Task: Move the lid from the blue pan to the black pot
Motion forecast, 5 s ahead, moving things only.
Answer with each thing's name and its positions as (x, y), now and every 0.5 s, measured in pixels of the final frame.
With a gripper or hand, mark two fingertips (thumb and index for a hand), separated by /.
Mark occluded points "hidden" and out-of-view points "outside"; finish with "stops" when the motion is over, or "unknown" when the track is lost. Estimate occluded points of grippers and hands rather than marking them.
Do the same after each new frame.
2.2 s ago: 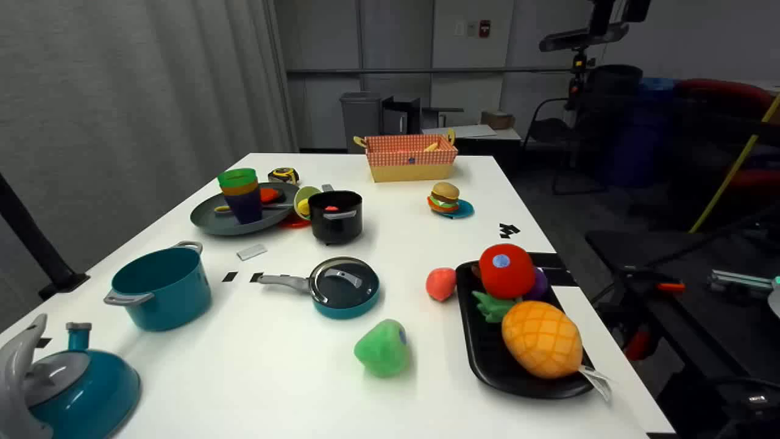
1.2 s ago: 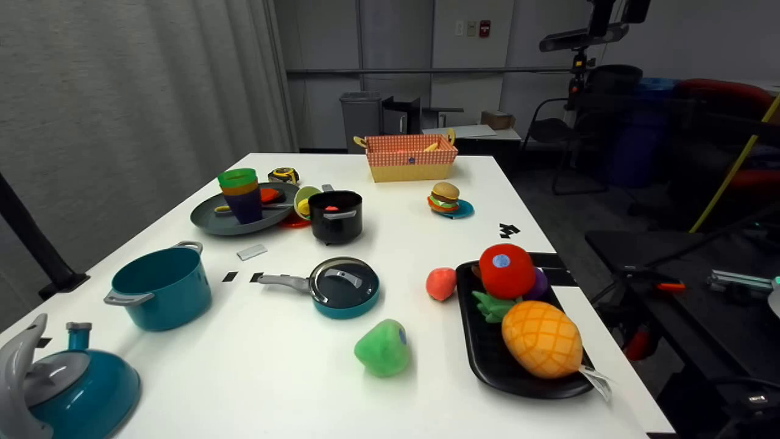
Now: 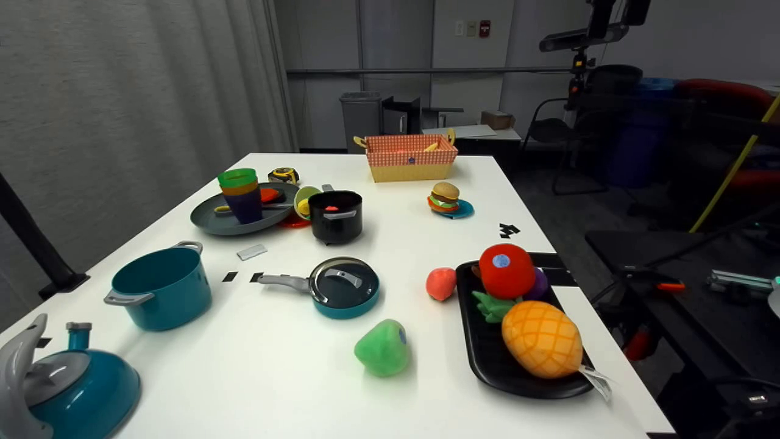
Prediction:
gripper: (597, 36)/(629, 26) (593, 36)/(626, 25) (583, 35)/(617, 25) (582, 36)/(618, 27) (582, 37)/(618, 28) (573, 31)/(608, 20) outside (383, 12)/(375, 0) (381, 15)/(373, 4) (379, 33)/(371, 26) (384, 114)/(377, 125)

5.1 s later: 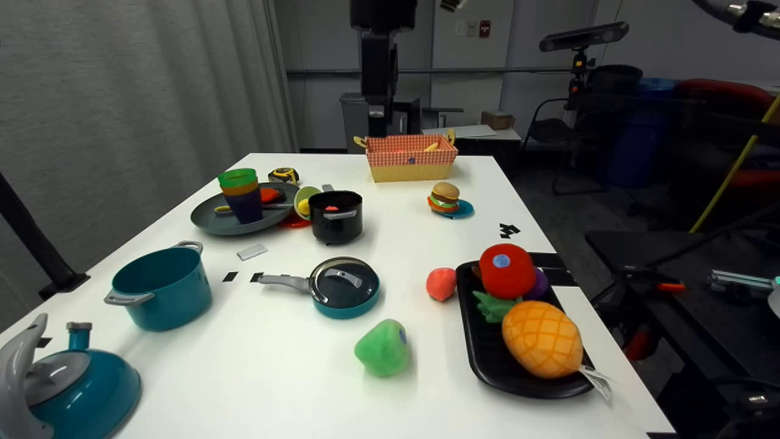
gripper: (386, 123)/(379, 136) (384, 172)/(378, 194) (375, 200)/(372, 230) (374, 218)/(373, 251) (374, 220)/(374, 253) (358, 233)/(359, 269) (347, 238)/(342, 274) (347, 243)/(337, 279) (347, 252)/(336, 288) (346, 267)/(338, 295) (338, 274)/(336, 281)

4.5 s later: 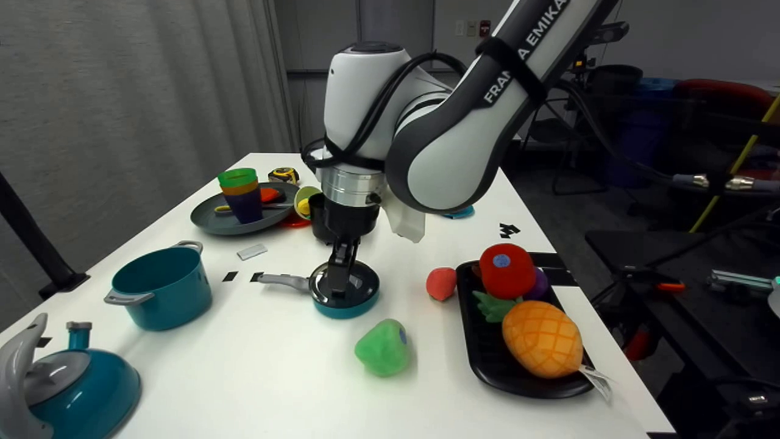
glass lid with gray handle: (344, 282) (338, 282) (335, 268) (335, 246) (338, 222) (339, 196) (336, 171) (336, 164) (336, 170) (336, 185) (333, 189)
human hand: outside outside outside outside outside (761, 78)/(757, 87) (747, 83)/(740, 90) (730, 97)/(722, 105) (720, 112)/(713, 118) (713, 126)/(706, 134) (718, 111)/(711, 119)
gripper: (347, 266)/(338, 295) (338, 274)/(336, 282) (338, 265)/(336, 270) (335, 237)/(332, 242) (344, 215)/(341, 220) (342, 184)/(338, 188) (341, 163)/(337, 166) (341, 157)/(337, 159) (341, 164)/(337, 166) (341, 182)/(336, 184) (336, 190)/(332, 192)

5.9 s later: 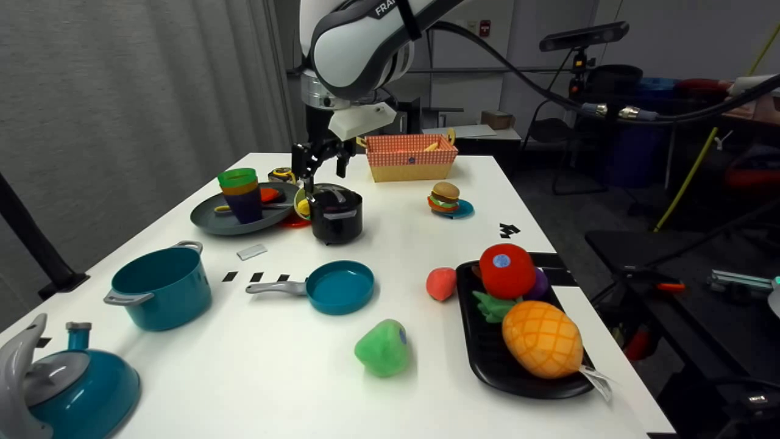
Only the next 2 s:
human hand: (728, 84)/(721, 93) (763, 86)/(756, 96) outside outside outside
gripper: (341, 177)/(312, 191) (319, 154)/(285, 167) (305, 135)/(271, 147) (324, 129)/(297, 145) (366, 116)/(347, 132)

